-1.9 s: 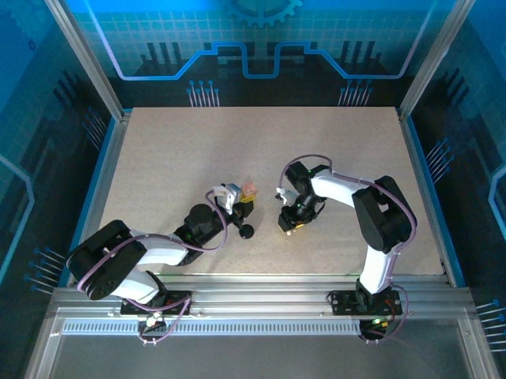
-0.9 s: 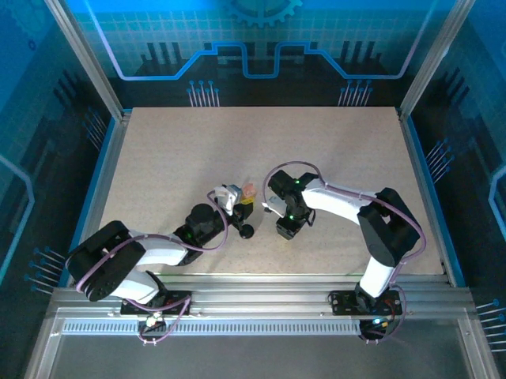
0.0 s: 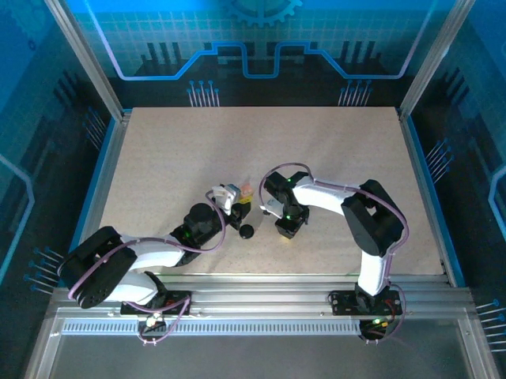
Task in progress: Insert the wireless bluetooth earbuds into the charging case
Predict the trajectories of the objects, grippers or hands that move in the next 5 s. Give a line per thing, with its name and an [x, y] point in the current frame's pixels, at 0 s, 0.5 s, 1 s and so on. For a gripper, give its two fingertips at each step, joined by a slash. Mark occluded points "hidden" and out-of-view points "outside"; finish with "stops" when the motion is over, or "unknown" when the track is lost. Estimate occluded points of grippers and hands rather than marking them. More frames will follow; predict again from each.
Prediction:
pink charging case: [246, 190] [247, 190] [255, 195] [266, 201] [271, 201] [273, 200] [273, 197] [273, 195] stops
robot's left gripper: [246, 194]/[250, 197] [245, 193]/[249, 196] [252, 198]/[256, 201] [267, 205]/[270, 209] [273, 204]/[276, 209] [274, 202]/[277, 206] [275, 199]/[279, 203] stops
robot's right gripper: [289, 235]/[293, 229] [290, 232]/[293, 228] [291, 217]/[294, 215] [285, 198]/[289, 196] [280, 197]/[283, 196] [280, 194]/[283, 194] [279, 193]/[282, 192] [278, 194]/[281, 193] [275, 196]/[284, 193] [284, 196]/[296, 192] [282, 200]/[293, 197]

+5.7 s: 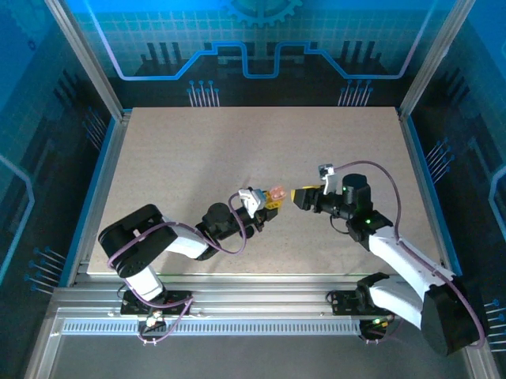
pink charging case: [277, 193] [282, 204] [284, 208] [286, 207] [288, 205] [288, 205] [288, 205] [302, 196] [315, 200] [320, 201] [325, 203]
pink earbud: [277, 196] [281, 206] [282, 209] [282, 209] hidden hidden hidden hidden hidden hidden hidden
robot's left gripper: [277, 196]/[281, 201] [285, 208]/[287, 213] [286, 209]/[288, 215] [287, 208]/[288, 213] [289, 205]/[290, 211] [291, 208]/[292, 213] [287, 200]/[291, 216] [258, 197]/[268, 206] [237, 213]/[252, 216] [227, 234]/[246, 236] [236, 228]/[254, 230]
robot's right gripper: [292, 191]/[302, 189] [291, 196]/[296, 188] [288, 202]/[289, 196] [291, 206]/[291, 201] [293, 210]/[296, 196] [291, 209]/[292, 200] [292, 205]/[292, 201] [305, 189]/[308, 187] [314, 194]/[317, 194] [322, 197]/[330, 198] [324, 184]/[337, 185]

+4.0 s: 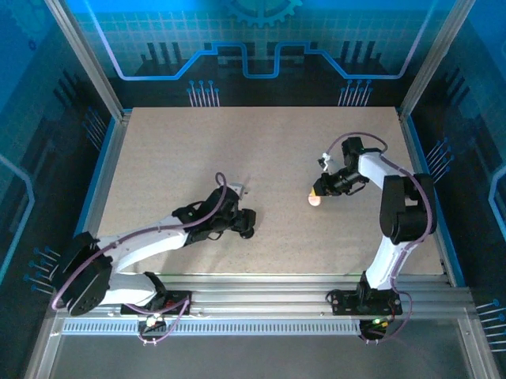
pink charging case: [315, 200] [320, 201] [325, 203] [327, 204] [327, 204] hidden hidden hidden hidden hidden hidden
black charging case: [247, 231] [246, 231] [246, 231] [245, 231] hidden hidden hidden hidden hidden [287, 213] [289, 214]
robot's left gripper: [237, 214]/[252, 216] [227, 234]/[246, 236] [236, 228]/[254, 230] [238, 230]/[252, 231] [242, 225]/[253, 228] [262, 214]/[269, 224] [273, 215]/[275, 227] [276, 215]/[279, 228] [274, 206]/[281, 233] [275, 204]/[282, 227] [272, 206]/[277, 226]
robot's right gripper: [314, 194]/[317, 194] [322, 197]/[330, 198] [324, 184]/[337, 184] [324, 178]/[338, 177] [319, 181]/[331, 181] [307, 196]/[314, 198] [287, 211]/[293, 215] [278, 218]/[283, 221] [279, 217]/[281, 218] [297, 208]/[298, 206] [298, 210]/[298, 208]

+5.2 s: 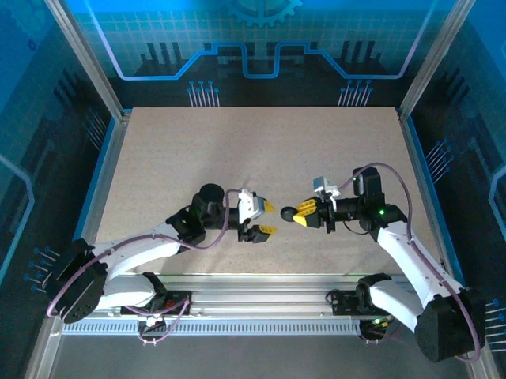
black charging case: [289, 214] [285, 217] [281, 220] [280, 220] [279, 220] [279, 219] [279, 216] [279, 215] [249, 188] [187, 178] [169, 186]
robot's left gripper: [274, 211]/[277, 229] [277, 213]/[278, 229] [278, 216]/[279, 227] [280, 217]/[280, 226] [279, 220]/[279, 224] [279, 219]/[279, 224] [277, 218]/[278, 223] [277, 217]/[278, 221] [249, 191]/[252, 195] [188, 181]/[192, 182] [170, 189]/[175, 188]
robot's right gripper: [296, 215]/[296, 212] [291, 219]/[290, 217] [288, 220]/[287, 218] [287, 220]/[286, 217] [286, 219]/[285, 206] [282, 220]/[281, 207] [283, 207]/[284, 196] [286, 197]/[290, 187] [283, 192]/[291, 183] [239, 204]/[248, 197] [211, 219]/[219, 212]

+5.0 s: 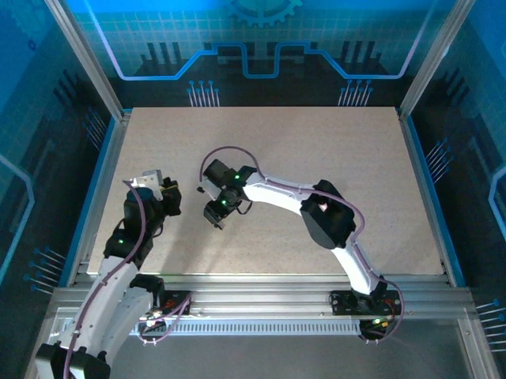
black charging case: [169, 186] [169, 186] [170, 186] [184, 185] [210, 184] [230, 184] [251, 184] stops
black earbud: [218, 227] hidden hidden hidden hidden hidden [246, 183] stops
robot's left gripper: [170, 189]/[175, 188] [170, 189]/[174, 188] [171, 189]/[175, 188] [179, 189]/[183, 188] [218, 188]/[222, 190] [247, 194]/[250, 197] [251, 188]/[253, 191] stops
robot's right gripper: [211, 219]/[219, 212] [212, 228]/[218, 221] [216, 227]/[218, 224] [227, 223]/[228, 222] [251, 193]/[252, 192] [254, 183]/[255, 182] [248, 183]/[248, 182] [247, 180]/[248, 179] [249, 179]/[250, 178] [248, 183]/[250, 179] [248, 187]/[254, 177]

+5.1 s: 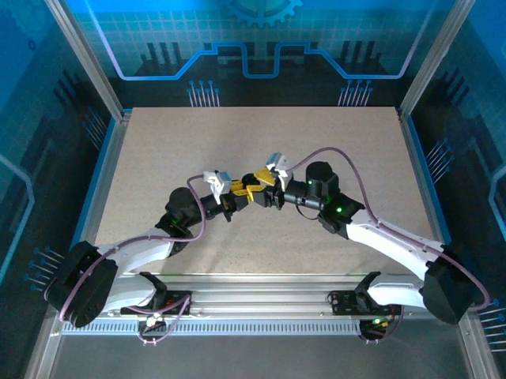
black charging case: [251, 182] [251, 183] [251, 182] [251, 183] [246, 182] [244, 186] [237, 182] [215, 183] [192, 184] stops
black earbud: [248, 184] [249, 185] [249, 185] hidden [244, 184] [242, 187] [236, 184] hidden hidden hidden hidden
robot's left gripper: [251, 186]/[253, 189] [251, 186]/[253, 190] [251, 186]/[253, 189] [251, 186]/[253, 189] [247, 186]/[250, 189] [244, 190]/[246, 193] [237, 185]/[240, 188] [197, 180]/[201, 181] [191, 187]/[195, 188] stops
robot's right gripper: [249, 187]/[256, 175] [260, 178]/[270, 166] [256, 182]/[266, 172] [248, 181]/[256, 171] [252, 176]/[260, 166] [248, 178]/[255, 167] [248, 172]/[257, 164] [236, 170]/[245, 166] [238, 189]/[245, 183] [238, 193]/[244, 188] [241, 192]/[243, 189]

